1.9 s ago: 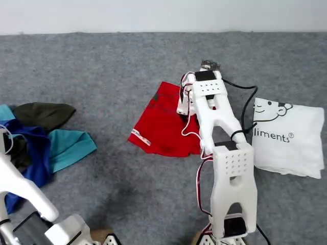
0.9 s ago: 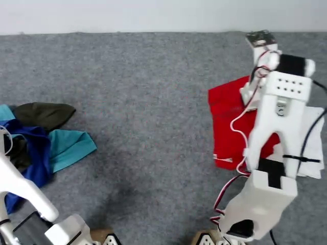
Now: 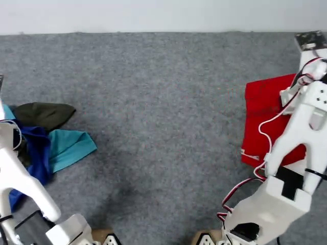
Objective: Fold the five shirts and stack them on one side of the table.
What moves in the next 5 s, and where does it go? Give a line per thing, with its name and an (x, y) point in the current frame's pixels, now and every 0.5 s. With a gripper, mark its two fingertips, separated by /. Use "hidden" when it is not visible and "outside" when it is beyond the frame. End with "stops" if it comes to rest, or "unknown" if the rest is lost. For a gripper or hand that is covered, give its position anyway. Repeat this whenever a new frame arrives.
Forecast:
red shirt: (282, 120) (281, 130) stops
teal shirt: (43, 143) (43, 143) (43, 143) (43, 143) (43, 143) (43, 143) (43, 143) (42, 140) (39, 134) (61, 127) (93, 124)
dark blue shirt: (21, 161) (21, 161) (21, 161) (21, 161) (21, 161) (21, 161) (21, 161) (23, 158) (27, 154) (41, 153) (60, 155)
olive green shirt: (28, 140) (28, 140) (28, 140) (28, 140) (28, 140) (28, 140) (28, 140) (28, 143) (27, 146) (32, 149) (39, 151)
left gripper: (24, 156)/(7, 155) (24, 157)/(7, 156) (25, 159)/(8, 157) (27, 160)/(9, 158) (27, 160)/(9, 158) (41, 158)/(22, 155) (69, 154)/(48, 146) (82, 139)/(66, 131) (82, 119)/(75, 115) (115, 87)/(111, 85) (162, 62)/(154, 59)
right gripper: (291, 110)/(296, 112) (291, 119)/(298, 121) (287, 125)/(301, 129) (299, 142)/(311, 147) (289, 144)/(304, 149) (267, 153)/(283, 157) (250, 160)/(266, 163) (250, 160)/(266, 163) (250, 160)/(266, 163) (249, 162)/(265, 165) (248, 166)/(263, 168)

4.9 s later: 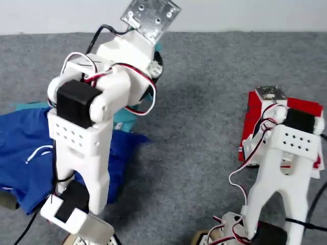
teal shirt: (92, 121) (97, 134) (96, 141) (96, 141) (96, 141) (96, 141) (96, 141) (96, 141) (96, 141) (100, 137) (111, 128)
dark blue shirt: (59, 155) (64, 155) (65, 155) (65, 155) (55, 157) (38, 160) (21, 162) (14, 163) stops
left gripper: (159, 55)/(155, 53) (174, 89)/(149, 82) (123, 139)/(102, 128) (113, 166)/(101, 157) outside outside outside outside (94, 168)/(72, 155) (110, 160)/(96, 150) (132, 141)/(129, 139)
right gripper: (248, 164)/(264, 167) (246, 170)/(262, 173) (246, 170)/(262, 173) (246, 170)/(262, 173) (246, 170)/(261, 172) (244, 170)/(260, 171) (243, 170)/(259, 171) (239, 170)/(254, 169) (235, 169)/(250, 167) stops

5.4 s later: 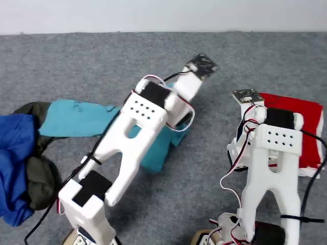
teal shirt: (127, 124) (132, 126) (132, 126) (132, 126) (132, 126) (135, 127) (141, 128) (149, 129) (155, 130) (155, 130) (153, 125)
left gripper: (180, 127)/(176, 124) (193, 126)/(179, 113) (117, 95)/(98, 89) (58, 100)/(37, 101) (41, 109)/(21, 111) (41, 109)/(21, 111) (51, 119)/(31, 118) (76, 145)/(56, 134) (96, 163)/(78, 149) (96, 160)/(85, 151) (88, 146)/(83, 142)
right gripper: (235, 169)/(250, 167) (234, 169)/(249, 167) (192, 169)/(206, 162) (155, 173)/(169, 162) (156, 173)/(167, 164) (176, 169)/(183, 164) (194, 166)/(198, 163) (207, 161)/(212, 158) (217, 158)/(221, 155) (217, 158)/(221, 155) (219, 142)/(223, 139)

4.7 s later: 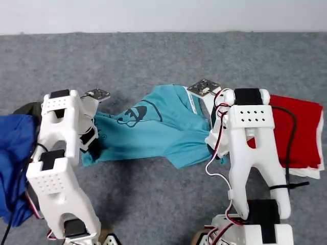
teal shirt: (155, 130) (152, 120) (143, 103) (153, 94) (161, 91) (161, 112) (159, 124) (159, 122) (159, 126) (159, 137) (159, 144)
left gripper: (96, 158)/(88, 152) (82, 136)/(78, 133) (62, 82)/(58, 80) (36, 60)/(32, 59) (23, 45)/(18, 44) (59, 60)/(54, 59) (83, 79)/(79, 77) (91, 69)/(87, 67) (90, 80)/(86, 78) (88, 100)/(84, 98) (88, 126)/(81, 121)
right gripper: (217, 158)/(221, 155) (221, 131)/(225, 128) (236, 86)/(241, 83) (269, 52)/(277, 50) (293, 25)/(304, 24) (275, 33)/(286, 28) (222, 52)/(227, 49) (213, 49)/(217, 46) (214, 66)/(218, 63) (219, 101)/(223, 98) (222, 131)/(226, 128)

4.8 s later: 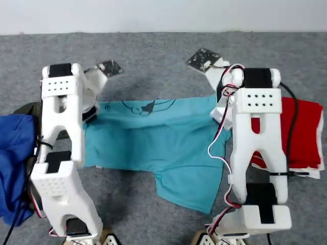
teal shirt: (159, 143) (159, 145) (158, 147) (157, 149) (157, 149) (157, 150) stops
left gripper: (88, 122)/(83, 119) (87, 130)/(78, 123) (87, 138)/(73, 127) (86, 146)/(67, 130) (84, 161)/(74, 153) (82, 162)/(74, 156) (108, 168)/(100, 160) (152, 182)/(147, 173) (181, 193)/(178, 183) (184, 195)/(181, 185) (184, 188)/(182, 183)
right gripper: (223, 125)/(227, 121) (221, 141)/(226, 138) (220, 158)/(224, 154) (219, 175)/(223, 171) (214, 168)/(225, 160) (214, 167)/(227, 157) (232, 174)/(246, 166) (261, 183)/(277, 179) (278, 189)/(295, 187) stops

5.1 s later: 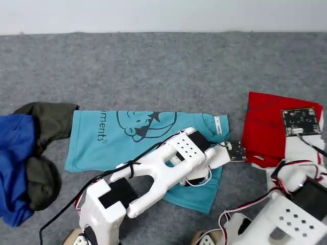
left gripper: (184, 186)/(182, 182) (186, 168)/(182, 164) (174, 150)/(170, 147) (170, 139)/(163, 132) (177, 157)/(172, 149) (155, 155)/(150, 146) (175, 146)/(169, 139) (184, 178)/(180, 168) (188, 211)/(186, 201) (187, 211)/(185, 203) (193, 201)/(191, 198)

